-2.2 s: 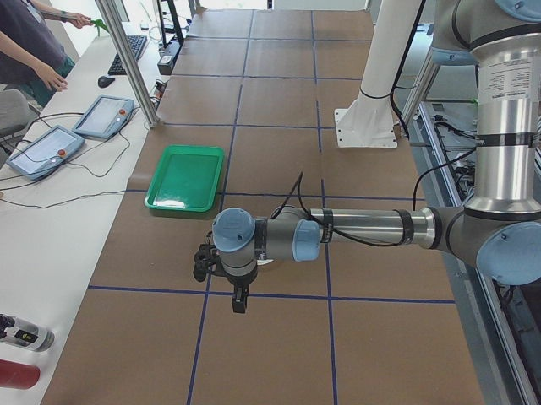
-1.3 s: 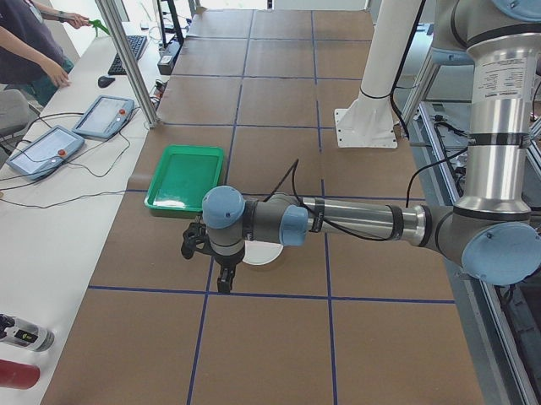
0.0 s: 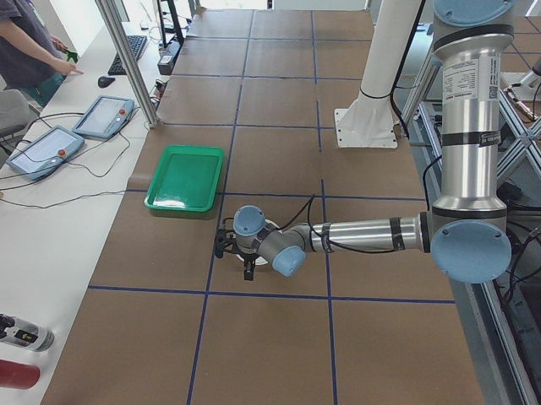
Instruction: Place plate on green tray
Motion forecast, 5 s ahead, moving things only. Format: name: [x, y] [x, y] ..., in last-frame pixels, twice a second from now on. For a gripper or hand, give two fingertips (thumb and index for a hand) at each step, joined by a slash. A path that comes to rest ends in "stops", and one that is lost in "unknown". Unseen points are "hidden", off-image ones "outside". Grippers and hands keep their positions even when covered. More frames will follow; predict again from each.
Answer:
white plate with yellow utensil: [258, 242] [258, 242] [258, 241] [259, 227] [260, 213] [254, 197] [224, 177] [206, 171] [196, 175] [186, 178] [186, 178]
small green tool: [72, 56] [71, 47] [71, 39] [78, 45] [85, 51] [91, 55] stops
black robot gripper: [249, 280]/[249, 271] [251, 276]/[251, 269] [253, 272]/[254, 267] [253, 256]/[254, 252] [254, 241]/[255, 237] [247, 224]/[248, 220] [216, 202]/[217, 198] [199, 193]/[200, 190] [190, 194]/[191, 191] [183, 195]/[184, 191] [188, 198]/[189, 191]
human hand on the left: [74, 67]/[83, 73] [74, 67]/[82, 73] [74, 67]/[80, 74] [78, 69]/[84, 76] [83, 72]/[88, 78] [89, 74]/[94, 79] [98, 75]/[104, 80] [103, 75]/[109, 80] stops
human hand on the right: [66, 49]/[68, 53] [64, 40]/[67, 44] [63, 32]/[66, 36] [72, 38]/[77, 41] [82, 44]/[87, 47] [90, 48]/[97, 50] [94, 46]/[103, 47] [98, 43]/[106, 43] [100, 40]/[108, 39] stops

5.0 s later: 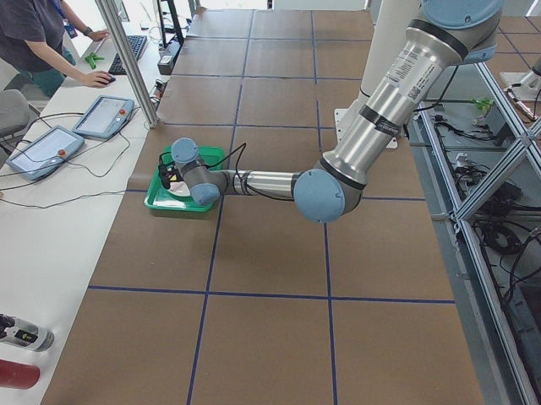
black robot gripper: [188, 198]/[189, 191] [187, 207]/[189, 199] [189, 227]/[191, 220] [193, 256]/[195, 249] [197, 284]/[199, 278] [216, 306]/[217, 301] [237, 316]/[237, 311] [243, 317]/[243, 312] stops
human hand on the right: [101, 38]/[109, 35] [103, 38]/[110, 35] [103, 38]/[111, 35] [103, 38]/[111, 35] [103, 38]/[111, 35] [103, 38]/[112, 35] [103, 38]/[112, 36] [108, 40]/[117, 38] [123, 42]/[131, 42] [123, 41]/[131, 42] [114, 39]/[121, 40]

